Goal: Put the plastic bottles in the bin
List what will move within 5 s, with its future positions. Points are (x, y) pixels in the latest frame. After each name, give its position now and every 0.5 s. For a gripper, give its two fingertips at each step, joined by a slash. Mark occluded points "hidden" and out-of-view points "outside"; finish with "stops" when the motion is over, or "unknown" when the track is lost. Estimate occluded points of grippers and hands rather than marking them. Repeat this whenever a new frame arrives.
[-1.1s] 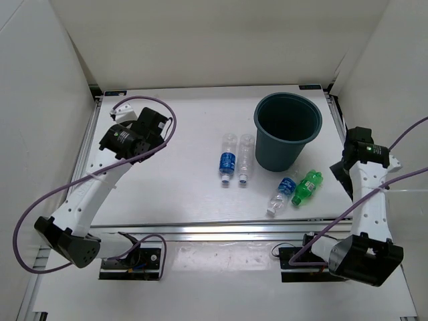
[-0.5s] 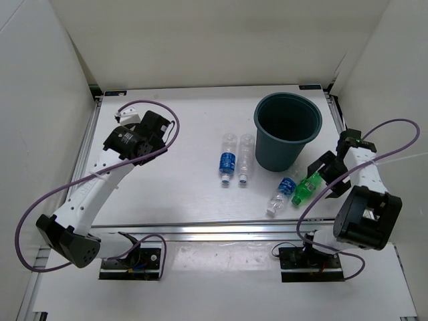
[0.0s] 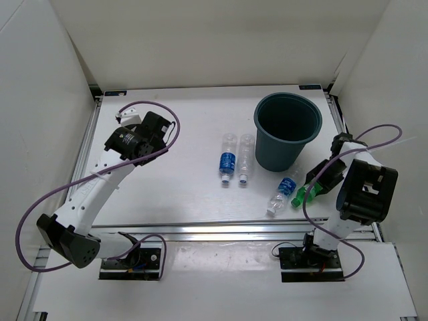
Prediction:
green plastic bottle: (308, 189) (322, 148) (295, 108) hidden hidden hidden hidden hidden hidden hidden hidden
clear bottle with blue label: (284, 191) (284, 191) (284, 191) (284, 191) (284, 191) (284, 190) (287, 165) (302, 97) (270, 122) (266, 126) (266, 126)
clear bottle with blue label: (228, 158) (228, 158) (228, 158) (228, 158) (228, 158) (228, 158) (226, 158) (221, 159) (212, 160) (215, 159) (218, 160)
robot's left gripper: (131, 162)/(155, 150) (131, 166)/(155, 153) (139, 162)/(163, 150) (133, 174)/(155, 160) (134, 177)/(157, 165) (134, 178)/(157, 165) (133, 182)/(156, 168) (143, 175)/(165, 163) (157, 165)/(179, 154) (193, 150)/(212, 142) (210, 150)/(225, 144)
robot's right gripper: (307, 186)/(316, 195) (321, 145)/(328, 157) (303, 87)/(317, 107) (324, 120)/(336, 143) (294, 170)/(307, 190) (282, 179)/(293, 191) (290, 146)/(300, 160) (305, 77)/(318, 91) (308, 87)/(329, 105) (289, 119)/(310, 136) (287, 122)/(309, 137)

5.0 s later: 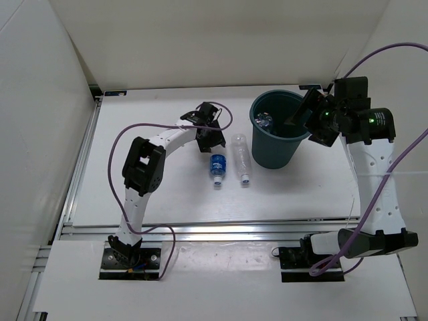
clear bottle with blue label: (218, 160) (221, 143) (240, 93) (269, 93) (272, 102) (267, 103) stops
clear unlabelled bottle: (241, 158) (241, 158) (241, 158) (241, 158) (241, 158) (241, 158) (241, 158) (242, 158) (239, 161) (248, 149) (289, 103)
robot's left gripper: (211, 151)/(224, 145) (210, 137)/(222, 132) (238, 58)/(254, 55) (266, 81)/(281, 82) (224, 91)/(250, 93) (157, 135)/(183, 128) (143, 160)/(169, 150) (133, 174)/(159, 163) (129, 176)/(154, 164) (126, 175)/(152, 162) (134, 171)/(159, 160)
robot's right gripper: (287, 122)/(309, 137) (286, 122)/(308, 137) (285, 125)/(306, 141) (290, 127)/(312, 143) (285, 133)/(308, 145) (238, 150)/(262, 147) (233, 173)/(252, 162) (230, 163)/(249, 155) (240, 165)/(249, 162) (217, 163)/(229, 159) (281, 87)/(296, 91)

